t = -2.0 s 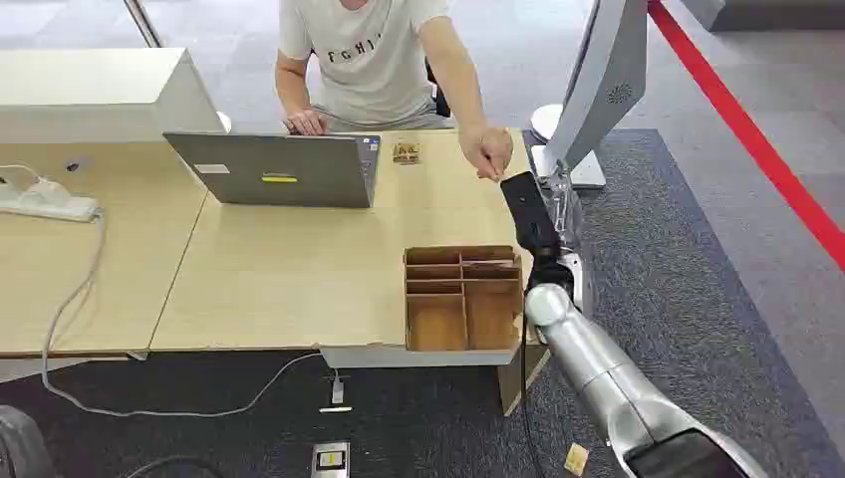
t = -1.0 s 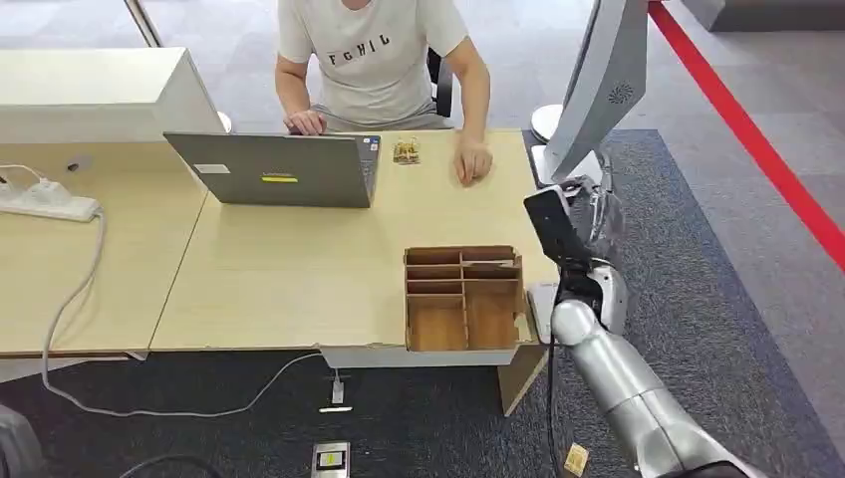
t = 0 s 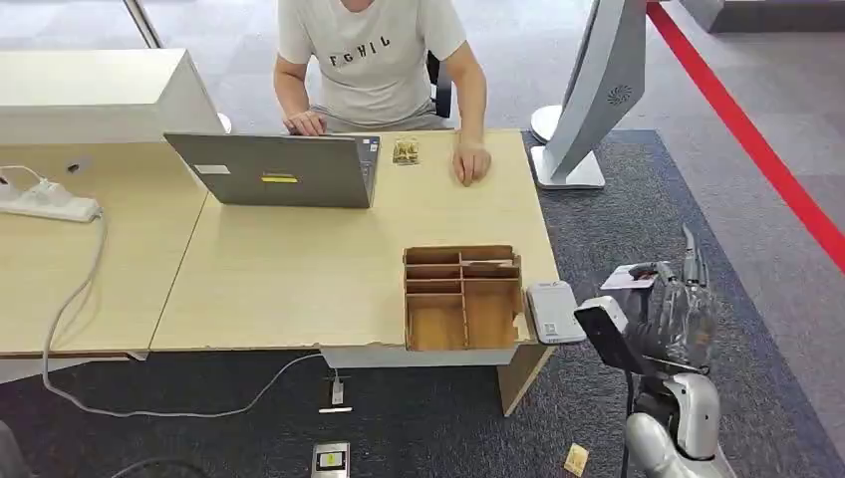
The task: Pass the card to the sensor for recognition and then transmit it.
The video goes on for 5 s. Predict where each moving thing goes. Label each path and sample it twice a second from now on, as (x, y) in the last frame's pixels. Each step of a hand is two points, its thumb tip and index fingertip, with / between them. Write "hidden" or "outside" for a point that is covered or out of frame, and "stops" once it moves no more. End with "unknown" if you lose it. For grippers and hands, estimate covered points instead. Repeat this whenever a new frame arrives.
white card: (629, 277) (564, 259) (557, 275) (564, 290) (549, 304) (543, 313) (537, 309) (515, 278) (496, 244) (448, 207) (415, 191)
wooden desk organizer: (462, 298) (462, 298) (462, 298) (462, 298) (462, 298) (462, 298) (462, 298) (438, 288) stops
tan printed card: (490, 267) (490, 267) (490, 267) (490, 267) (490, 267) (490, 267) (490, 267) (461, 252) (456, 250) hidden hidden
right robot hand: (638, 277)/(631, 271) (566, 259)/(562, 251) (562, 271)/(560, 263) (576, 289)/(573, 280) (557, 304)/(552, 296) (545, 316)/(541, 306) (540, 310)/(535, 302) (520, 279)/(514, 272) (506, 246)/(498, 236) (456, 207)/(446, 198) (425, 186)/(416, 177)
human hand on the right: (458, 176)/(466, 184) (459, 176)/(467, 184) (458, 176)/(467, 184) (458, 176)/(467, 185) (458, 176)/(466, 184) (459, 176)/(467, 184) (458, 176)/(466, 184) (458, 175)/(466, 182) (458, 173)/(466, 182) (420, 139)/(419, 168) (391, 162)/(407, 182)

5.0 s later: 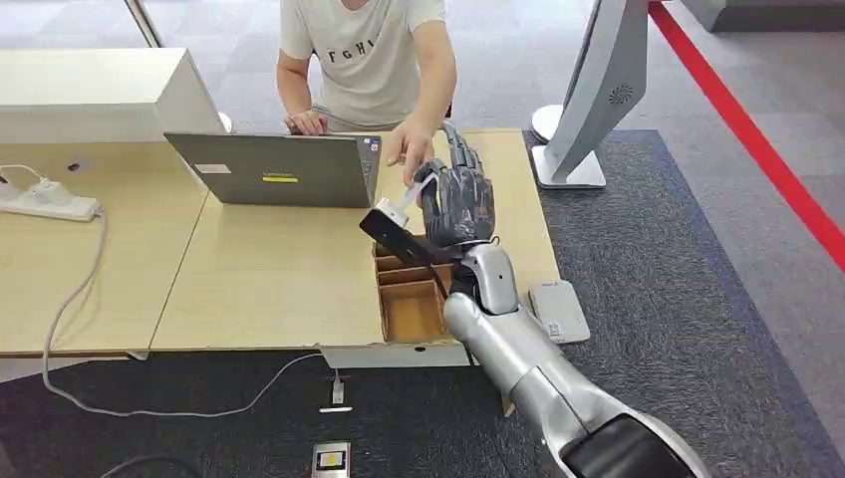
white card: (415, 191) (416, 178) (438, 159) (448, 151) hidden (450, 151) stops
tan printed card: hidden hidden (456, 250) (456, 250) (456, 250) (456, 250) (459, 251) (465, 254) (472, 256) stops
right robot hand: (425, 186)/(416, 177) (419, 185)/(414, 173) (391, 219)/(395, 160) (406, 251)/(423, 173) (470, 264)/(494, 191) (508, 267)/(534, 196) (505, 279)/(528, 207) (490, 298)/(507, 223) (475, 317)/(486, 239) (467, 308)/(483, 231) (450, 298)/(461, 221)
left robot hand: outside outside (22, 421)/(3, 458) (43, 421)/(9, 442) outside outside outside outside outside outside outside
human hand on the right: (391, 162)/(407, 182) (404, 156)/(413, 171) (437, 145)/(444, 152) (440, 141)/(449, 151) (426, 155)/(437, 171) (384, 214)/(388, 234) (378, 231)/(379, 253) (410, 201)/(414, 225) (442, 172)/(449, 197) (454, 160)/(463, 186) (454, 160)/(463, 186)

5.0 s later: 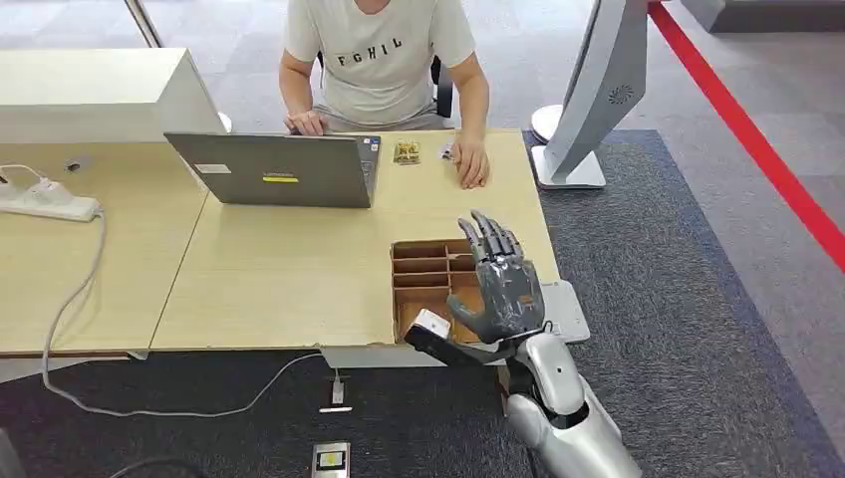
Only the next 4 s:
tan printed card: (474, 257) hidden hidden (474, 257) (474, 257) (462, 247) (461, 242) (455, 205) (438, 186)
right robot hand: (450, 298)/(461, 221) (433, 296)/(436, 221) (445, 281)/(448, 214) (455, 277)/(460, 225) (459, 273)/(467, 243) (456, 256)/(461, 235) (450, 251)/(458, 230) (448, 221)/(457, 199) (430, 203)/(440, 180)

